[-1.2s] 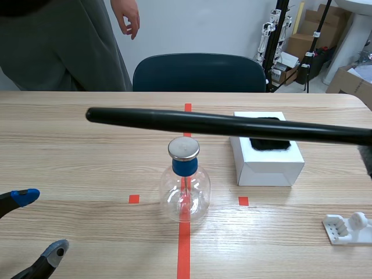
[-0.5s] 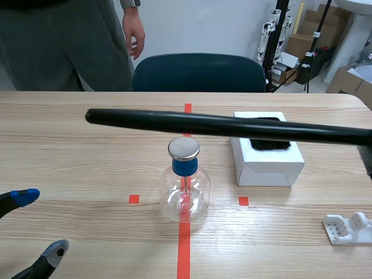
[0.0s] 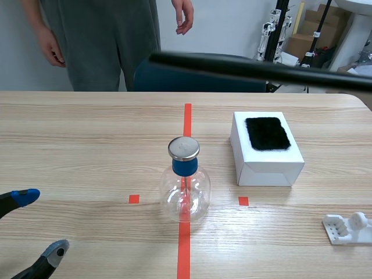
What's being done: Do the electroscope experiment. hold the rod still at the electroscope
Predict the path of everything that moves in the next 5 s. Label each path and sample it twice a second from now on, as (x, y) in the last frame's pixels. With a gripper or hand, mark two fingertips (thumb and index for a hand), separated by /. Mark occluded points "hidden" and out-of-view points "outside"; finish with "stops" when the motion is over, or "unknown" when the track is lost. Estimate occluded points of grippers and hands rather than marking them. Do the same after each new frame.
black rod with red handle: (272, 72) (283, 58) (268, 79) (254, 108) (252, 117) (251, 119) stops
hand on the left: (63, 61)/(65, 66) (35, 70)/(36, 76) (18, 77)/(21, 83) (17, 80)/(20, 86) (15, 77)/(18, 84) (9, 73)/(13, 80) (5, 70)/(9, 76) (9, 71)/(12, 78) (13, 75)/(16, 81) (19, 79)/(22, 85) (27, 75)/(29, 82)
hand on the right: (180, 26)/(177, 33) (131, 39)/(136, 52) (98, 50)/(106, 67) (90, 56)/(98, 73) (102, 76)/(118, 92) (120, 108)/(150, 120) (133, 133)/(176, 143) (130, 133)/(176, 143) (112, 99)/(147, 109) (90, 33)/(98, 44) (133, 41)/(139, 44)
robot's right gripper: outside outside (334, 71)/(338, 61) (313, 99)/(314, 91) (311, 102)/(312, 94) stops

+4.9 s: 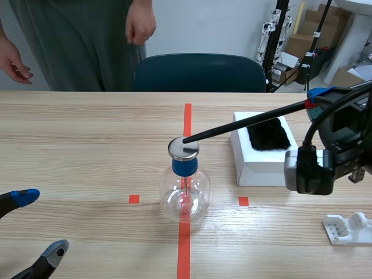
black rod with red handle: (251, 121) (251, 121) (250, 120) (257, 96) (250, 155) (229, 217) (225, 224) (231, 221) stops
hand on the left: (29, 77)/(31, 84) (20, 66)/(21, 73) (14, 59)/(16, 66) outside outside outside outside outside outside outside outside
hand on the right: (130, 42)/(137, 45) (144, 39)/(148, 43) (147, 37)/(146, 42) (109, 17)/(109, 23) (84, 7)/(85, 13) (85, 13)/(85, 18) (82, 15)/(82, 19) (72, 13)/(73, 17) (65, 11)/(67, 15) (67, 17)/(69, 20) (71, 21)/(71, 26)
robot's right gripper: (310, 104)/(310, 97) (310, 104)/(310, 97) (310, 104)/(310, 97) (331, 73)/(335, 62) (340, 164)/(347, 153) (320, 239)/(325, 226) (324, 236)/(329, 223) stops

